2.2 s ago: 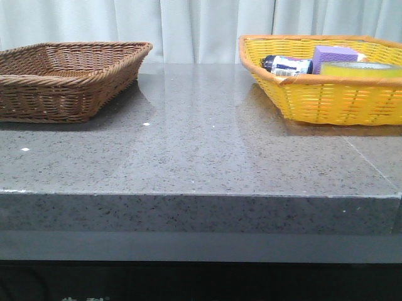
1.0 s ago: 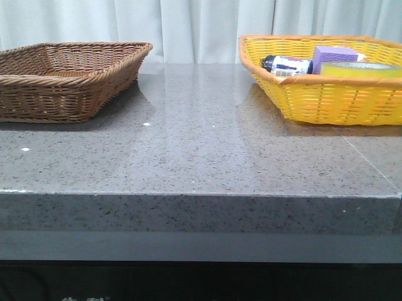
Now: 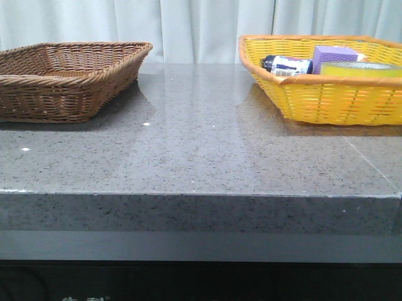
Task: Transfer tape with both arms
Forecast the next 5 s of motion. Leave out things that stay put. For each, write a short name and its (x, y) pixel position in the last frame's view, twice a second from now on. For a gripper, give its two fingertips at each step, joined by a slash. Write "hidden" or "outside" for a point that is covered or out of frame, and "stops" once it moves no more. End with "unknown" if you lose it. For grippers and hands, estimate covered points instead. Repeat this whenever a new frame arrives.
yellow tape roll: (362, 79) (362, 79) (362, 79) (362, 79) (362, 79) (360, 78) (358, 57) (337, 15) (270, 28) (216, 105) (195, 112)
robot's right gripper: outside outside outside outside (388, 51)/outside (382, 77)/outside (393, 68)/outside outside outside (223, 103)/(239, 100) (216, 90)/(232, 88)

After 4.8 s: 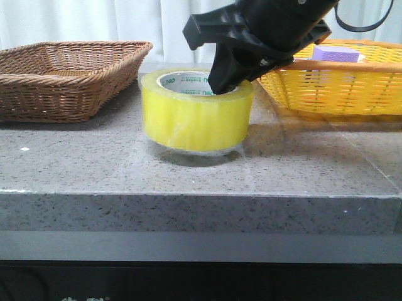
yellow tape roll: (197, 110) (193, 119) (190, 129) (183, 129) (183, 129) (183, 129) (183, 129) (183, 129) (183, 129) (188, 130) (195, 108)
robot's left gripper: outside outside outside outside outside outside outside (114, 93)/(171, 85) (140, 132)/(194, 127) (152, 138)/(186, 136) (164, 129)/(176, 128)
robot's right gripper: (217, 92)/(233, 90) (210, 78)/(231, 77) outside outside outside outside outside stops

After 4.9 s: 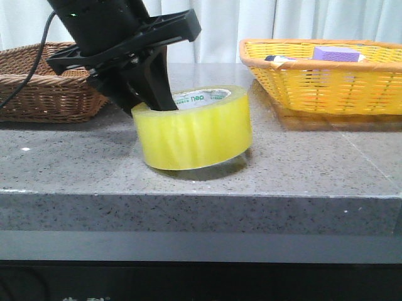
yellow tape roll: (193, 128) (199, 43) (88, 0) (41, 59) (41, 72) stops
robot's left gripper: (163, 133)/(176, 132) (168, 39)/(179, 37) outside (17, 60)/(30, 60) outside/(34, 40) outside outside outside outside outside outside

